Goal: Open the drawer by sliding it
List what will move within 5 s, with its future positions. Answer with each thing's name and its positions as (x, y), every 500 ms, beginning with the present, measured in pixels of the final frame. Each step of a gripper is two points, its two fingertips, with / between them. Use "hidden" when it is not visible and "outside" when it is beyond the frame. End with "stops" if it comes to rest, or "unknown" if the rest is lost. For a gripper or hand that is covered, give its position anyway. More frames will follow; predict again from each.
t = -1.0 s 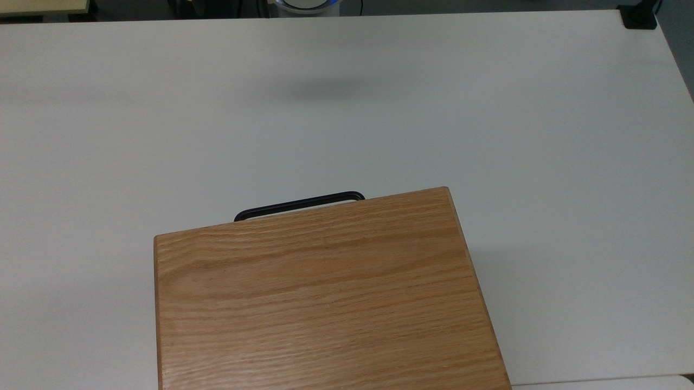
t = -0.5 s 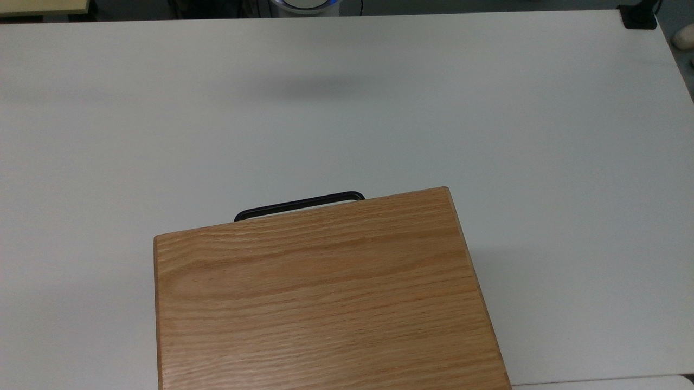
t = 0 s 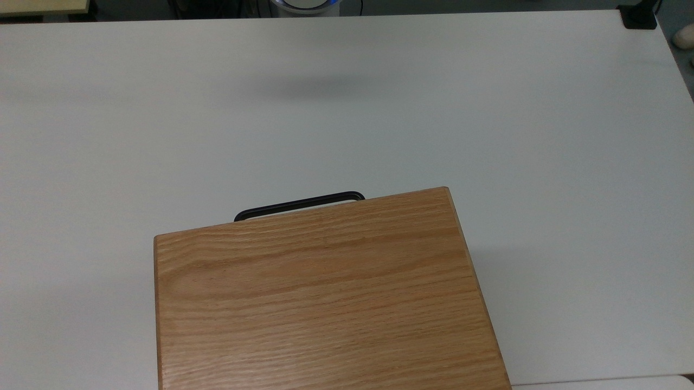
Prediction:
wooden drawer with black handle: (320, 305) (320, 305) (320, 305) (320, 305) (320, 305) (320, 304) (313, 269) (301, 212) (292, 174) (288, 155) (288, 153)
gripper: (193, 14)/(252, 17) (195, 17)/(254, 20) (209, 63)/(243, 90) (267, 141)/(272, 168) (299, 199)/(304, 216) (301, 211)/(302, 216) (296, 182)/(297, 186) (285, 125)/(285, 129) (275, 87)/(277, 91) (275, 72)/(277, 76) (270, 39)/(289, 58)

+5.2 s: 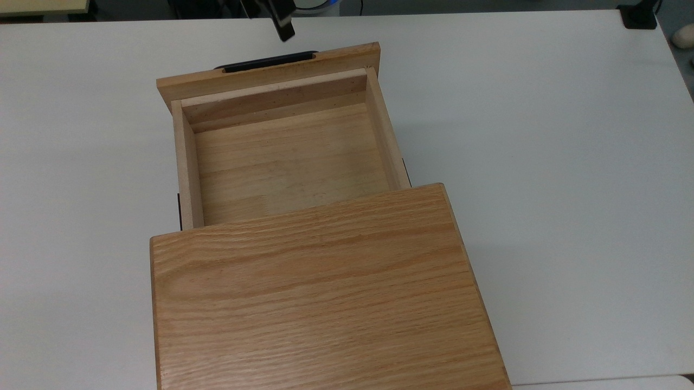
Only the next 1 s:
gripper: (257, 20)/(289, 38) (204, 3)/(264, 9) (198, 12)/(259, 16)

